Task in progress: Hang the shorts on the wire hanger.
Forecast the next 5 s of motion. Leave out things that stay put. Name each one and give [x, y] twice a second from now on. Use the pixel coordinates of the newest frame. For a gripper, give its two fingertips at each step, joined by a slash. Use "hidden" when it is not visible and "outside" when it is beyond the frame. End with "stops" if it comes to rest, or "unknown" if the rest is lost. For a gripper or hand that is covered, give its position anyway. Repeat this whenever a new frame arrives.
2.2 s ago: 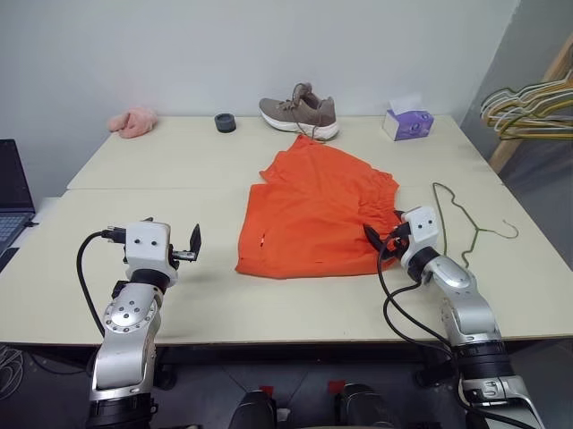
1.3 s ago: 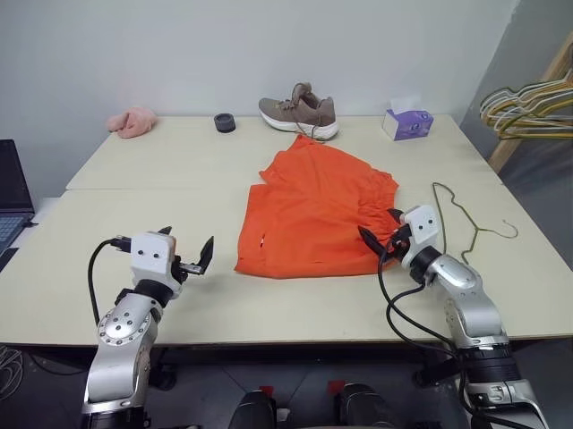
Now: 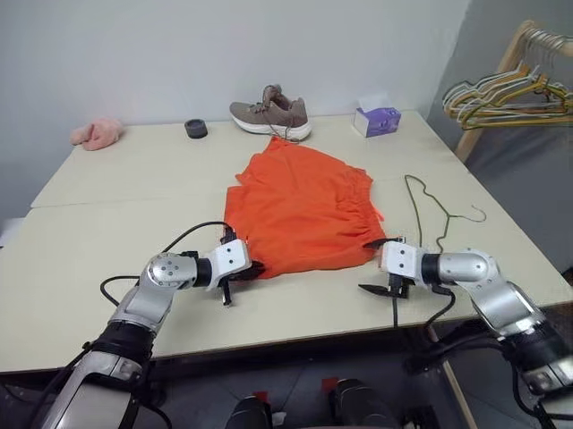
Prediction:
orange shorts: [301, 213] [287, 219] [278, 255] [280, 273] [284, 277] [282, 278] [275, 281] stops
green wire hanger: [434, 216] [424, 212] [425, 212] [426, 211] [427, 211] [423, 210] [416, 207] [411, 208] [409, 205] [411, 195] [410, 202]
left gripper: [263, 265]/[265, 269] [251, 284]/[252, 288] [237, 351]/[238, 356] [245, 362]/[244, 377] [265, 302]/[273, 330] [278, 236]/[296, 273] [277, 225]/[293, 261] [275, 223]/[292, 260] [268, 219]/[286, 254] [258, 214]/[278, 246] [260, 215]/[281, 248]
right gripper: [358, 285]/[363, 246] [358, 258]/[358, 246] [362, 287]/[361, 283] [375, 310]/[368, 297] [381, 271]/[388, 250] [395, 222]/[422, 203] [420, 219]/[443, 210] [425, 218]/[435, 213] [424, 210]/[428, 208] [417, 198]/[420, 195] [409, 212]/[424, 202]

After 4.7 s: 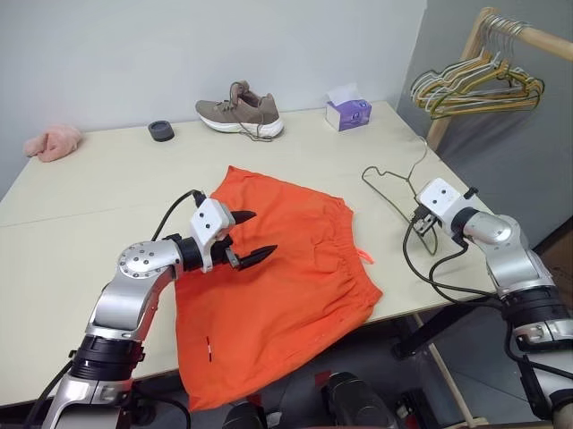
orange shorts: [270, 281] [270, 281] [268, 280] [270, 281] [268, 280] [263, 280] [260, 283] [260, 283] [260, 283] [258, 282] [258, 277]
green wire hanger: [409, 198] [411, 205] [415, 211] [412, 213] [403, 214] [360, 189] [312, 206] [308, 215] [305, 224] [302, 234] [304, 246]
left gripper: [257, 214]/[278, 246] [261, 216]/[282, 249] [264, 217]/[284, 250] [269, 215]/[288, 249] [268, 214]/[287, 248] [238, 181]/[265, 204] [248, 211]/[262, 239] [252, 229]/[263, 250] [257, 248]/[263, 260] [258, 262]/[261, 267] [262, 268]/[264, 274]
right gripper: [415, 200]/[417, 197] [405, 220]/[428, 206] [410, 218]/[442, 209] [425, 220]/[434, 215] [424, 214]/[428, 212] [376, 183]/[378, 180] [333, 191]/[334, 187] [336, 201]/[338, 186] [339, 211]/[343, 184] [351, 232]/[359, 190] [343, 259]/[345, 233]

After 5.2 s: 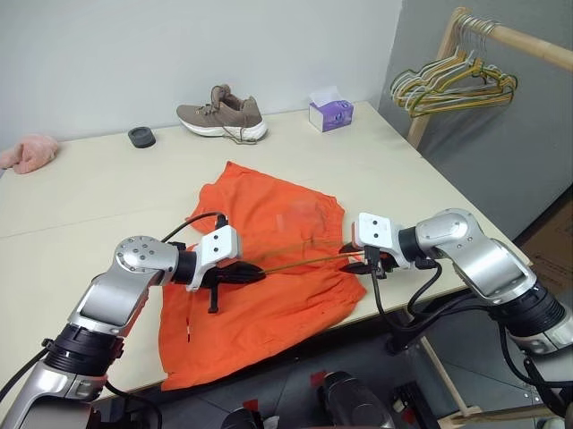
orange shorts: [258, 275] [256, 266] [260, 260] [264, 254] [267, 253] [269, 256] [270, 255] [276, 253] [267, 256] [259, 259] [252, 264]
green wire hanger: [305, 250] [312, 256] [348, 248] [392, 240] [422, 236] [408, 247] [390, 239] [370, 222] [348, 215] [326, 209] [311, 214]
left gripper: [264, 271]/[266, 276] [265, 274]/[267, 280] [257, 278]/[261, 292] [245, 288]/[251, 308] [244, 298]/[252, 324] [259, 302]/[266, 327] [261, 300]/[268, 325] [260, 289]/[269, 315] [245, 234]/[260, 262] [230, 180]/[250, 209] [232, 181]/[247, 204]
right gripper: [339, 269]/[339, 250] [342, 267]/[343, 263] [371, 270]/[372, 266] [406, 274]/[407, 270] [425, 277]/[425, 274] [408, 289]/[409, 285] [389, 279]/[390, 276] [364, 255]/[365, 251] [351, 246]/[352, 243] [338, 238]/[340, 234] [332, 238]/[333, 234]

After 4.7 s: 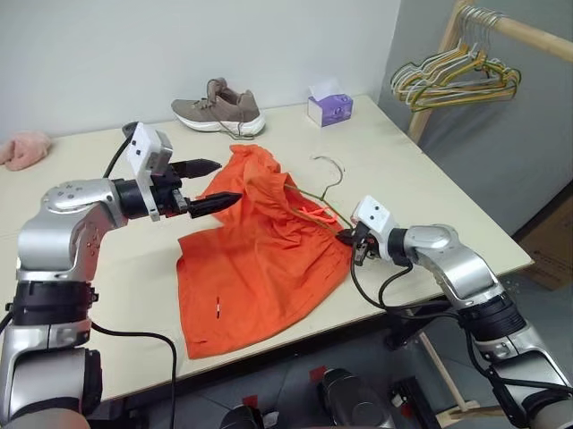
orange shorts: [256, 259] [250, 267] [243, 275] [243, 282] [240, 286] [242, 288] [254, 289] [266, 290] [269, 291] [277, 288] [290, 284]
green wire hanger: [317, 210] [307, 217] [297, 224] [294, 228] [292, 220] [288, 217] [280, 227] [272, 237] [269, 247] [281, 254] [295, 256]
left gripper: [222, 165]/[243, 195] [238, 192]/[250, 210] [254, 218]/[258, 225] [254, 229]/[257, 233] [253, 228]/[256, 232] [249, 229]/[251, 233] [240, 244]/[242, 248] [232, 258]/[233, 263] [227, 265]/[228, 269] [237, 265]/[238, 269] [252, 266]/[253, 271]
right gripper: [335, 237]/[337, 233] [330, 238]/[331, 234] [324, 239]/[325, 236] [342, 254]/[344, 236] [341, 268]/[354, 244] [331, 272]/[350, 256] [343, 263]/[354, 253] [354, 254]/[357, 249] [352, 255]/[354, 251] [341, 261]/[342, 248] [347, 277]/[348, 244]

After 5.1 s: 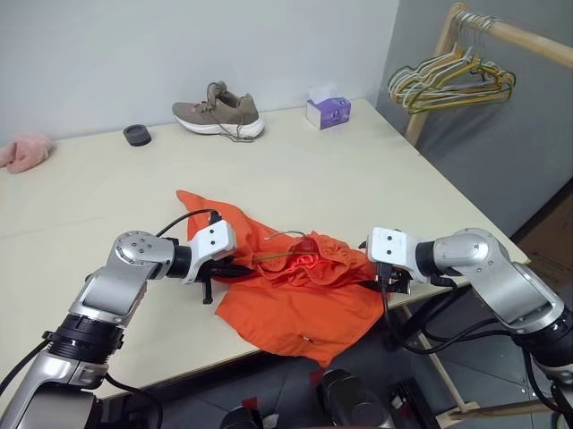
orange shorts: [290, 284] [288, 286] [292, 283] [312, 276] [382, 251] [443, 231] [503, 198] [509, 198] [515, 205] [517, 216] [519, 223]
green wire hanger: [295, 257] [296, 257] [301, 252] [333, 240] [433, 217] [514, 198] [566, 145] [567, 146] hidden hidden hidden
left gripper: [252, 268]/[253, 273] [255, 269]/[256, 273] [243, 255]/[261, 271] [231, 225]/[244, 244] [293, 214]/[304, 238] [339, 183]/[360, 216] [366, 171]/[390, 209] [374, 166]/[400, 204] [382, 161]/[409, 198] stops
right gripper: [356, 282]/[358, 246] [335, 281]/[337, 253] [345, 258]/[346, 249] [373, 250]/[375, 245] [455, 249]/[458, 245] [519, 239]/[524, 233] [552, 185]/[557, 179] [553, 184]/[558, 178] [559, 189]/[564, 183] [560, 178]/[570, 168] [557, 156]/[571, 139]

